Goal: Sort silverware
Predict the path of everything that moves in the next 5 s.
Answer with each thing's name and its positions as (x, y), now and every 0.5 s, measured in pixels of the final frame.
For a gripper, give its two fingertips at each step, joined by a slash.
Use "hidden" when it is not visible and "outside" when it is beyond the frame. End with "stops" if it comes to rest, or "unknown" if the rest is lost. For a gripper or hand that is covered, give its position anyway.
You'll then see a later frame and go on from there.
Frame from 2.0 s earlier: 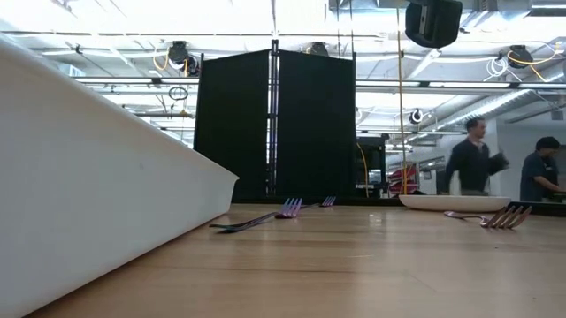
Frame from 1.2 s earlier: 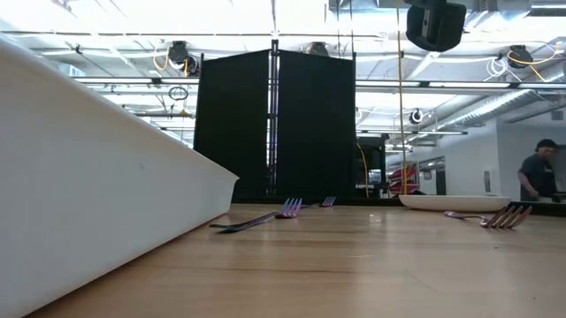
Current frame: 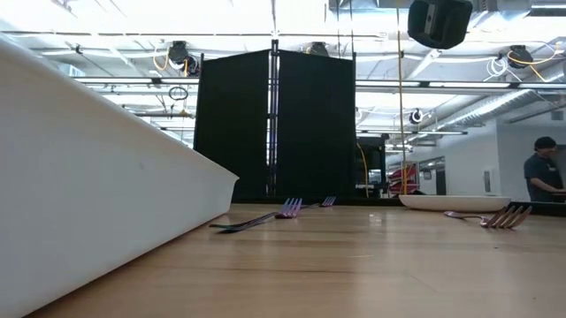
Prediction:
iridescent metal fork: (488, 217) (488, 217) (488, 217) (488, 217) (488, 217) (488, 217) (488, 217) (488, 217) (488, 217) (487, 217) (477, 169)
robot's left gripper: outside outside (312, 50)/(326, 31) (312, 144)/(325, 140) (302, 178)/(315, 178) (307, 180)/(319, 179) (317, 105)/(327, 99) (299, 67)/(307, 58) (299, 75)/(307, 65) (299, 74)/(306, 64) (306, 58)/(311, 42)
robot's right gripper: outside outside/(394, 4) (450, 43)/(452, 66) (446, 100)/(460, 114) (444, 101)/(461, 116) (431, 104)/(448, 118) (440, 147)/(461, 155) (460, 192)/(485, 195) (458, 213)/(476, 215) (468, 225)/(475, 226) (460, 179)/(460, 179)

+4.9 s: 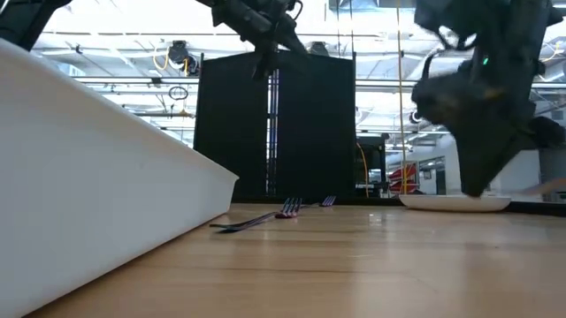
iridescent metal fork: (493, 192) (413, 76) (410, 34) (406, 33) (402, 32) (398, 35) (393, 38) (361, 34) (288, 20) (215, 6) (125, 21)
robot's left gripper: (304, 65)/(310, 52) (308, 63)/(316, 43) (343, 1)/outside (357, 4)/outside outside outside outside (360, 41)/(360, 41) (263, 59)/(263, 59) outside outside
robot's right gripper: (469, 195)/(470, 195) (426, 90)/(426, 90) (406, 29)/(406, 29) (398, 36)/(398, 36) (391, 31)/(391, 31) (389, 30)/(389, 30) (386, 26)/(386, 26) outside outside outside outside

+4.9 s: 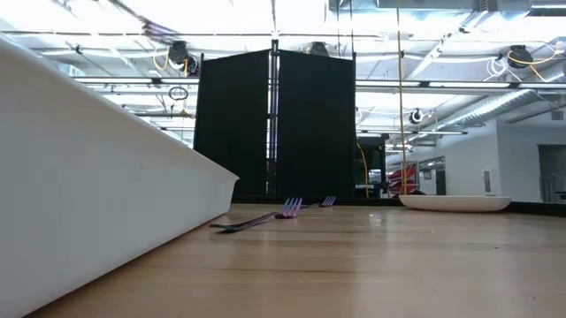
iridescent metal fork: (137, 16) (77, 40) (58, 75) hidden hidden hidden hidden hidden hidden hidden hidden
robot's left gripper: outside (34, 8)/(34, 8) outside outside outside outside outside outside outside outside (189, 45)/(199, 28)

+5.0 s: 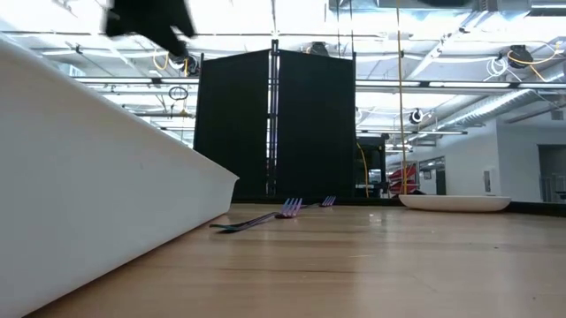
iridescent metal fork: (259, 216) (259, 216) (259, 216) (259, 216) (259, 216) (259, 216) (259, 216) (259, 216) (259, 216) (323, 204) (331, 91)
robot's left gripper: (189, 45)/(199, 28) (288, 118)/(299, 111) (313, 174)/(325, 174) (318, 180)/(330, 178) (316, 176)/(328, 173) (259, 54)/(267, 48) outside outside outside outside (162, 14)/(172, 1)
robot's right gripper: outside outside outside outside outside (329, 23)/(337, 41) (274, 127)/(288, 139) (263, 184)/(280, 190) (277, 215)/(290, 218) (320, 201)/(320, 201) (317, 87)/(317, 87)

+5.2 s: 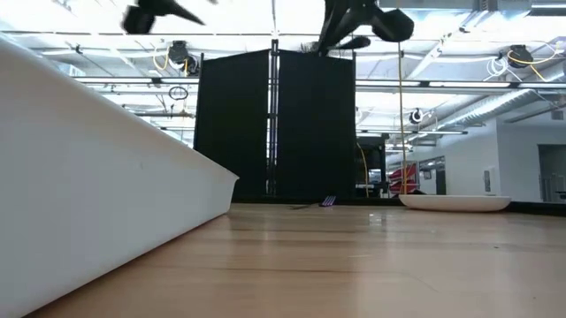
iridescent metal fork: (334, 46) (332, 27) (333, 24) (337, 21) (339, 18) (293, 11) (176, 5) hidden hidden hidden hidden
robot's left gripper: (207, 20)/(218, 1) (299, 24)/(308, 1) (299, 26)/(308, 5) (299, 26)/(308, 4) (303, 17)/(305, 14) (291, 33)/(291, 33) (194, 9)/(194, 8) (19, 22)/(19, 22) outside outside outside
robot's right gripper: (322, 54)/(322, 54) (314, 33)/(314, 33) (314, 30)/(314, 30) (315, 26)/(315, 26) (314, 21)/(314, 22) outside outside outside outside outside outside

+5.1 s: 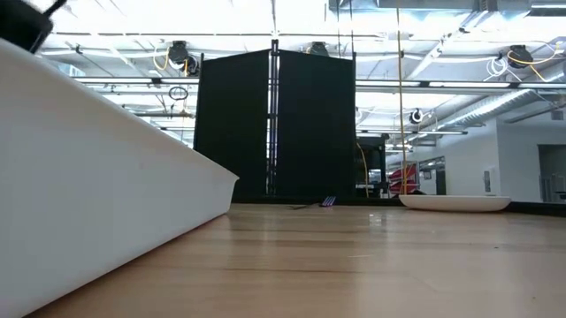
robot's left gripper: outside (110, 39)/(112, 28) (287, 106)/(290, 101) (322, 171)/(326, 169) (322, 179)/(326, 177) (303, 174)/(314, 172) (294, 186)/(305, 186) (241, 127)/(248, 128) (198, 95)/(207, 94) (207, 92)/(214, 91) (208, 92)/(215, 90)
robot's right gripper: outside (351, 10)/(365, 23) (368, 61)/(379, 68) (383, 91)/(389, 96) (383, 91)/(390, 97) (380, 89)/(388, 96) (372, 87)/(380, 93) (340, 118)/(349, 125) (317, 163)/(329, 168) (309, 202)/(322, 204) (317, 209)/(331, 209)

